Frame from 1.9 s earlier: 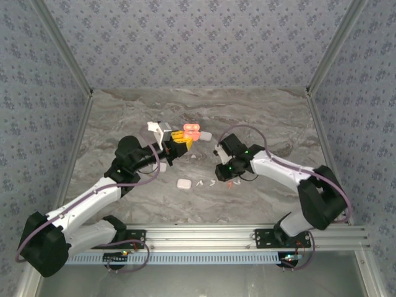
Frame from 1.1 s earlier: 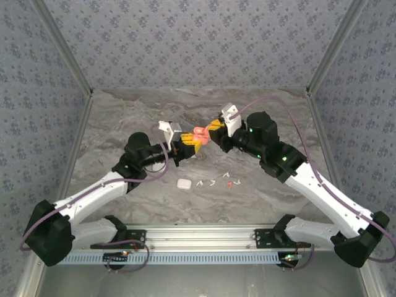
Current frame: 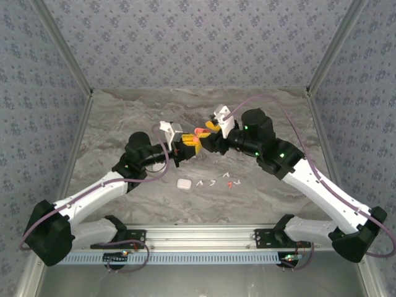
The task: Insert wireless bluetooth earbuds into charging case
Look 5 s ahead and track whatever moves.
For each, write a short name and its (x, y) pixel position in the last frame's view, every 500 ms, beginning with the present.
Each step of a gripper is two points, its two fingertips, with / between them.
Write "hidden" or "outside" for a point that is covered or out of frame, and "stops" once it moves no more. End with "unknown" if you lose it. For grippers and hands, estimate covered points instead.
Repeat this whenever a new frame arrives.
pink earbud: (230, 184) (230, 184) (230, 184) hidden hidden hidden hidden (219, 132) (210, 131) (209, 134) (208, 135)
robot's right gripper: (198, 133)/(206, 124) (226, 136)/(235, 132) (225, 178)/(232, 175) (226, 184)/(233, 182) (225, 185)/(231, 182) (226, 183)/(230, 181) (224, 149)/(228, 147) (220, 128)/(224, 125) (211, 126)/(215, 123) (211, 130)/(215, 127) (208, 133)/(213, 129)

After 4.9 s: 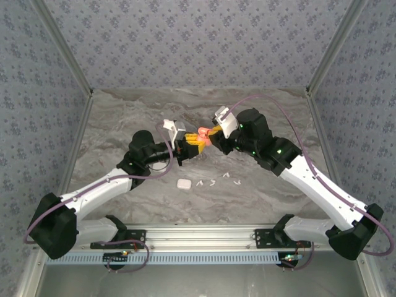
pink charging case: (205, 136) (205, 135) (205, 134) (205, 133) (206, 133) (207, 133) (207, 134) (207, 135) (206, 136) (205, 139) (204, 146)
robot's left gripper: (203, 137)/(205, 140) (203, 136)/(205, 139) (203, 134)/(205, 137) (203, 134)/(205, 137) (205, 135)/(206, 138) (205, 135)/(206, 138) (205, 135)/(207, 138) (205, 135)/(206, 137) (205, 130)/(207, 133) (204, 142)/(207, 142) (203, 151)/(206, 150)
robot's right gripper: (209, 133)/(212, 129) (206, 132)/(213, 126) (211, 124)/(225, 113) (201, 133)/(211, 124) (204, 139)/(212, 128) (205, 142)/(214, 131) (206, 143)/(215, 132) (208, 147)/(217, 134) (221, 136)/(239, 126) (233, 132)/(255, 126) (233, 134)/(255, 128)

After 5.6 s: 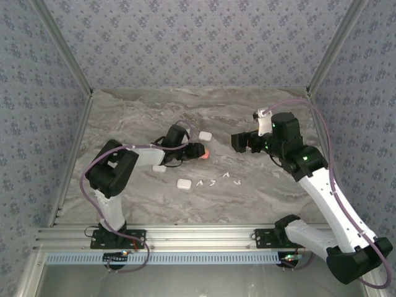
white charging case: (184, 184) hidden hidden hidden hidden (183, 174) (189, 155) (191, 149) (191, 148) (190, 142) (194, 140)
robot's left gripper: (196, 151)/(205, 149) (175, 133)/(186, 129) (144, 139)/(156, 131) (139, 142)/(150, 133) (138, 144)/(150, 134) (142, 144)/(153, 135) (161, 139)/(169, 137) (180, 145)/(187, 146) (189, 147)/(192, 148) (190, 144)/(192, 145) (193, 140)/(194, 142)
robot's right gripper: (233, 135)/(255, 129) (213, 158)/(231, 148) (183, 191)/(195, 173) (183, 194)/(190, 177) (185, 194)/(190, 182) (187, 184)/(191, 177) (192, 158)/(197, 149) (193, 153)/(197, 143) (192, 153)/(196, 143) (194, 152)/(202, 136) (206, 144)/(217, 126)

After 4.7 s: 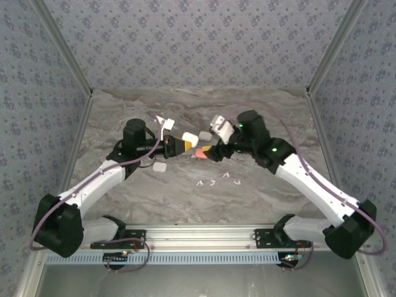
white earbud: (226, 175) (226, 175) (226, 175) (226, 175) (226, 175) (226, 175) (226, 175) (226, 175) hidden hidden (212, 138)
robot's left gripper: (190, 141)/(191, 142) (194, 139)/(195, 142) (195, 140)/(197, 142) (194, 138)/(196, 141) (195, 139)/(197, 142) (191, 140)/(193, 143) (190, 140)/(192, 143) (189, 140)/(191, 142) (189, 139)/(190, 142) (188, 139)/(190, 141) (196, 145)/(197, 147)
robot's right gripper: (203, 147)/(213, 129) (204, 142)/(215, 124) (201, 140)/(213, 124) (200, 136)/(214, 122) (203, 130)/(217, 117) (217, 131)/(233, 122) (220, 164)/(231, 163) (222, 172)/(230, 172) (224, 174)/(227, 173) (223, 163)/(226, 162) (215, 137)/(218, 135)

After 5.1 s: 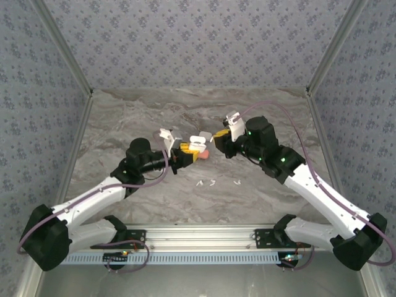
white earbud: (212, 138) (202, 140) (199, 141) stops
robot's right gripper: (213, 136)/(216, 134) (203, 137)/(205, 134) (200, 138)/(202, 135) (197, 142)/(201, 137) (213, 133)/(225, 123) (234, 153)/(249, 152) (237, 178)/(248, 179) (234, 175)/(247, 175) (232, 178)/(245, 176) (237, 183)/(250, 181) (238, 183)/(250, 182)

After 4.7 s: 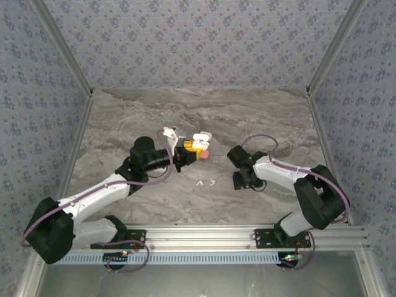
white earbud: (241, 186) (242, 184) (242, 184) (243, 184) hidden hidden (213, 138) (212, 139) stops
robot's left gripper: (200, 144)/(202, 146) (200, 144)/(202, 146) (200, 144)/(202, 146) (200, 144)/(202, 146) (200, 144)/(202, 146) (204, 144)/(205, 147) (208, 144)/(209, 146) stops
robot's right gripper: (239, 185)/(252, 183) (238, 178)/(249, 178) (238, 177)/(246, 178) (239, 180)/(244, 180) (238, 173)/(243, 173) (229, 137)/(233, 136) (213, 135)/(217, 132) (212, 134)/(217, 131) (211, 137)/(216, 134) (208, 140)/(218, 133) (214, 131)/(227, 124)

